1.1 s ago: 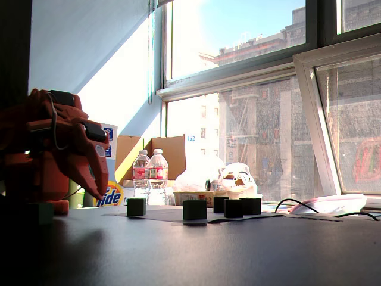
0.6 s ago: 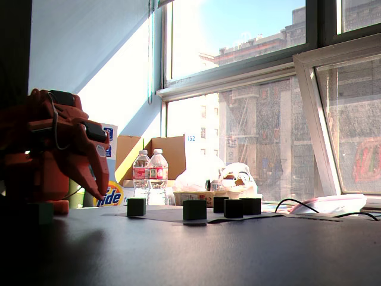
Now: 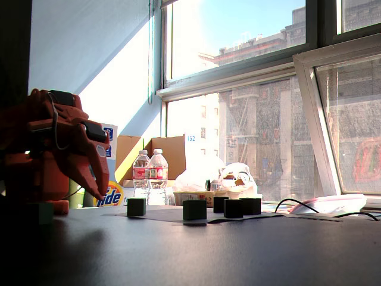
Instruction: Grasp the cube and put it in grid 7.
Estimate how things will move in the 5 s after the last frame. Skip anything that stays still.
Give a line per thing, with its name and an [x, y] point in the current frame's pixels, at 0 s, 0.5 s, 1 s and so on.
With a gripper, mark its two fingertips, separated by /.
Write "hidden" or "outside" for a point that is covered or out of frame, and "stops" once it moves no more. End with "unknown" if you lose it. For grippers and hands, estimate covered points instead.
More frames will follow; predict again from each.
green cube: [42, 213] [42, 213] [42, 213] [42, 213] [42, 213] [42, 213] [42, 213] [62, 200] [113, 167] [152, 155] [174, 173]
orange robot gripper: [101, 200]/[105, 195] [101, 200]/[105, 195] [92, 183]/[97, 178] [84, 166]/[90, 161] [76, 148]/[83, 144] [58, 174]/[73, 171] [40, 200]/[64, 197] [50, 203]/[78, 200] [102, 171]/[126, 166] [142, 159]/[161, 153] [164, 177]/[178, 172]

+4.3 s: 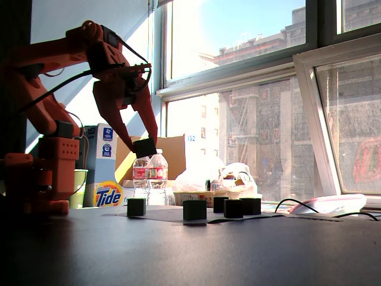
green cube: [144, 148] [165, 166] [186, 184] [199, 196] [200, 199] [201, 202] stops
orange robot gripper: [134, 151]/[155, 146] [155, 169]/[171, 165] [177, 188]/[188, 183] [179, 186]/[187, 182] [154, 155]/[160, 150] [129, 124]/[134, 119] [108, 125]/[112, 120] [93, 173]/[97, 169] [90, 204]/[93, 199] stops

